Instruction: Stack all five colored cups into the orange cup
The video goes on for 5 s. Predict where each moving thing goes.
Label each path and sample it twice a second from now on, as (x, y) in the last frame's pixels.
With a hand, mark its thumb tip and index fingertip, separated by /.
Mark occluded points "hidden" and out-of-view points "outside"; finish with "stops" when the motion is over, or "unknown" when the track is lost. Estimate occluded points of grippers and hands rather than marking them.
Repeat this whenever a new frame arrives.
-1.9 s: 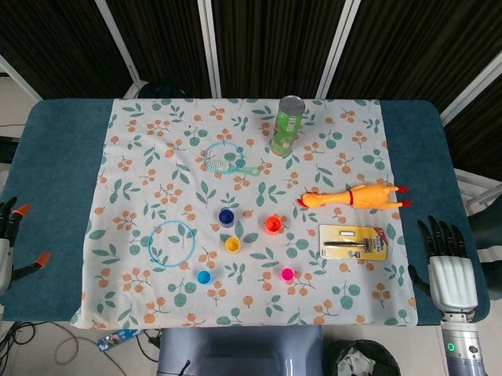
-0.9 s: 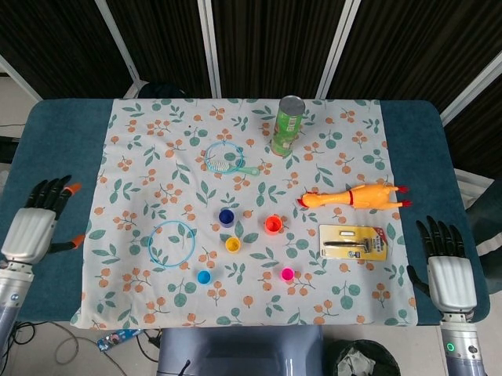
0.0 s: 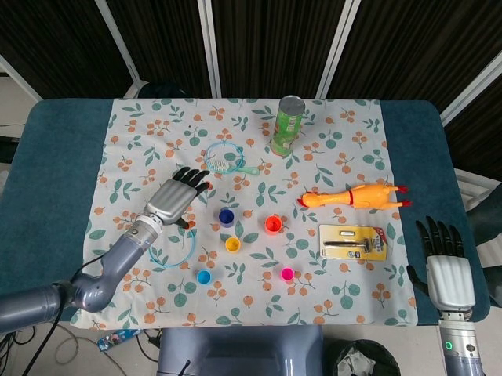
dark blue cup: (227, 218) (227, 218) (227, 218) (227, 218) (227, 218) (227, 218) (234, 216) (262, 213) (271, 218) stops
left robot hand: (194, 223)/(211, 186) (211, 227)/(227, 195) (215, 228)/(231, 199) (217, 227)/(230, 202) (219, 227)/(230, 205) (222, 226)/(232, 207) (229, 224)/(239, 207) (258, 221)/(267, 202) (267, 226)/(276, 207) stops

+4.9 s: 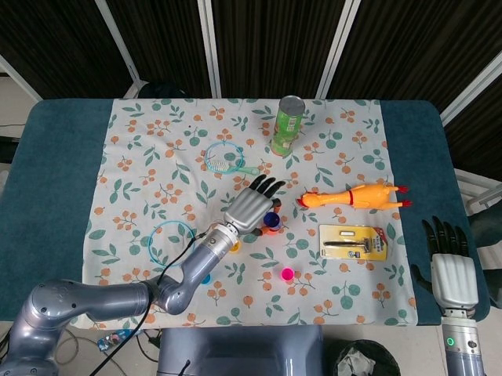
yellow cup: (232, 245) (232, 245) (232, 245) (232, 245) (232, 245) (232, 245) (232, 245) (232, 245) (234, 240) (252, 228) (274, 220)
left robot hand: (268, 229)/(277, 210) (268, 230)/(281, 205) (254, 231)/(273, 198) (225, 238)/(242, 207) (213, 253)/(231, 228) (223, 257)/(240, 235) (229, 256)/(242, 237) (231, 254)/(241, 237) (233, 248)/(242, 233) (252, 236)/(260, 221) (275, 229)/(281, 212)

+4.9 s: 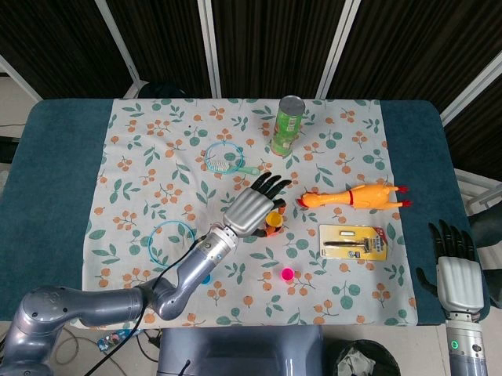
light blue cup: (204, 277) (204, 277) (204, 277) (204, 277) (204, 277) (204, 277) (204, 277) (204, 277) (204, 277) (209, 273) (234, 249)
left robot hand: (275, 229)/(281, 212) (273, 230)/(280, 214) (269, 234)/(281, 211) (250, 240)/(270, 207) (208, 246)/(227, 215) (183, 264)/(203, 236) (185, 280)/(206, 255) (195, 286)/(215, 264) (196, 284)/(213, 268) (202, 278)/(215, 265) (227, 255)/(238, 240)

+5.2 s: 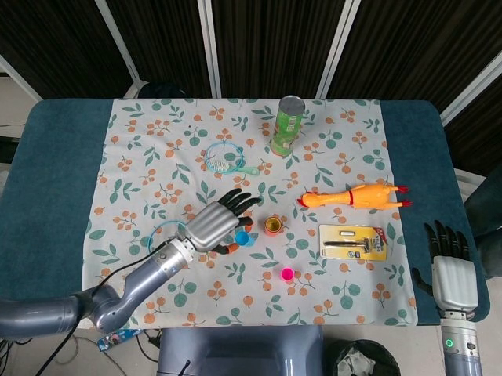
light blue cup: (244, 239) (274, 225) (271, 220) (271, 223) stops
left robot hand: (238, 246)/(248, 230) (269, 232)/(277, 216) (265, 227)/(274, 211) (261, 229)/(274, 203) (248, 228)/(271, 184) (149, 227)/(161, 179) (90, 245)/(89, 195) (81, 256)/(74, 206) stops
right robot hand: (413, 268)/(426, 223) (417, 268)/(429, 223) (418, 267)/(431, 222) (415, 269)/(425, 224) (408, 271)/(415, 226) (397, 274)/(399, 229) (373, 287)/(369, 241) (341, 295)/(330, 251) (309, 290)/(295, 254) (293, 288)/(281, 260) (290, 285)/(281, 262)

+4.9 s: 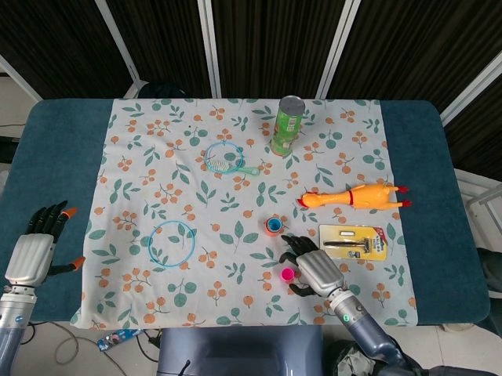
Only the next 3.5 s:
pink cup: (287, 274) (287, 274) (286, 275) (287, 259) (287, 233) (278, 222) (275, 223) (274, 225)
left robot hand: (84, 258)/(76, 208) (84, 258)/(76, 208) (83, 257)/(75, 208) (82, 257)/(74, 208) (82, 256)/(73, 207) (81, 255)/(71, 207) (80, 255)/(69, 206) (75, 255)/(62, 205)
right robot hand: (290, 285)/(280, 262) (290, 283)/(283, 265) (288, 283)/(283, 268) (288, 266)/(284, 251) (287, 241)/(284, 225) (280, 230)/(276, 214) (279, 229)/(275, 209) (291, 226)/(283, 181)

